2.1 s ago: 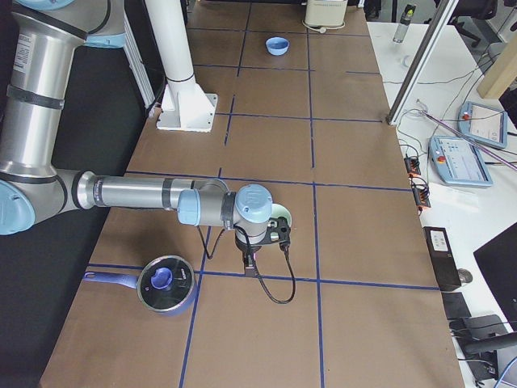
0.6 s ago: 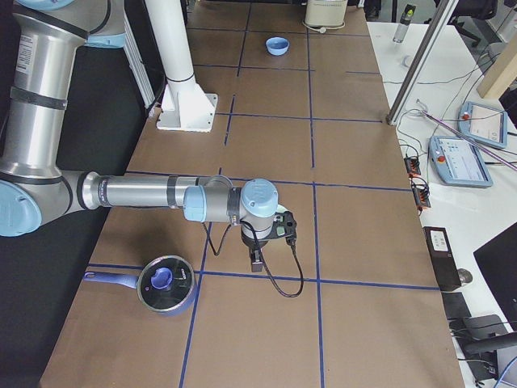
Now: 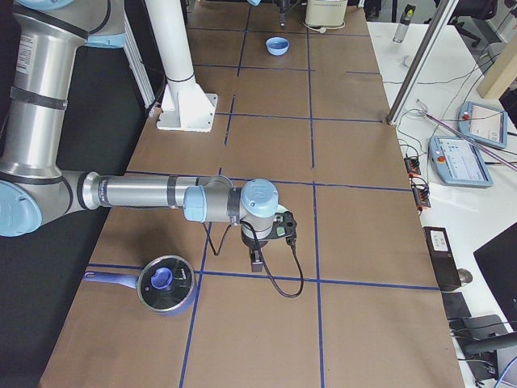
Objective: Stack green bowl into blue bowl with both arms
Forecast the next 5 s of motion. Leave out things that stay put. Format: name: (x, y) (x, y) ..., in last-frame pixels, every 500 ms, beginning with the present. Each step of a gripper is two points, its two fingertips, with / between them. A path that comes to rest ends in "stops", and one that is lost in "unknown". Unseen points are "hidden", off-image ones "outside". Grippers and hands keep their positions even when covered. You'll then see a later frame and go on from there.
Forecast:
blue bowl: (277, 46) (277, 46) (278, 47) (286, 58) (295, 68) (283, 97) (278, 108) stops
robot's left gripper: (285, 24)/(283, 31) (279, 38)/(278, 44) (279, 43)/(279, 46) (286, 48)/(286, 48) (294, 63)/(294, 64) (278, 95)/(278, 95) (275, 104)/(275, 104) (275, 104)/(275, 104) (277, 77)/(279, 85) (284, 29)/(280, 38) outside/(282, 1)
robot's right gripper: (252, 239)/(255, 266) (252, 239)/(255, 267) (252, 240)/(254, 267) (252, 239)/(254, 267) (252, 239)/(255, 266) (252, 239)/(255, 266) (252, 239)/(255, 267) (252, 239)/(255, 267) (257, 235)/(261, 263) (262, 229)/(266, 256) (267, 222)/(270, 249)

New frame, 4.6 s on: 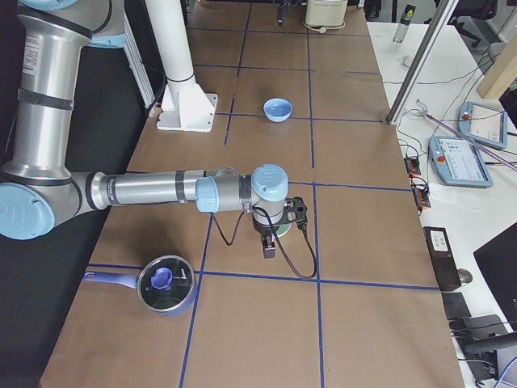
green bowl: (274, 220) (274, 220) (274, 220) (274, 220) (274, 221) (275, 211) (277, 186) (279, 144) (282, 102) (279, 105) (277, 107)
robot's left gripper: (286, 21)/(281, 30) outside outside stops
robot's right gripper: (263, 227)/(267, 254) (268, 220)/(271, 246) (269, 220)/(269, 245) (274, 225)/(273, 247) (270, 230)/(269, 246) (270, 237)/(270, 238) (282, 199)/(282, 200) (287, 137)/(286, 138) (279, 109)/(278, 110) (274, 115)/(274, 115) (275, 115)/(273, 119)

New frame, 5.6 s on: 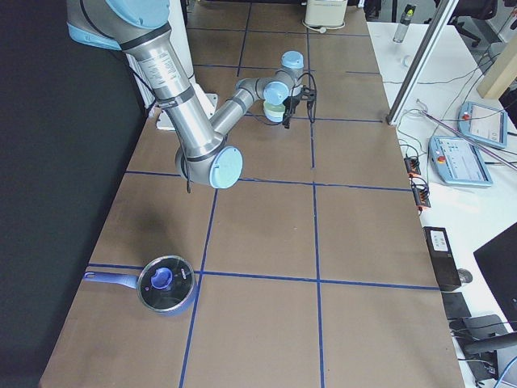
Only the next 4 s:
robot's right gripper: (291, 115)/(286, 128) (312, 147)/(313, 164) (299, 194)/(305, 216) (270, 234)/(275, 260) (249, 251)/(250, 279) stops

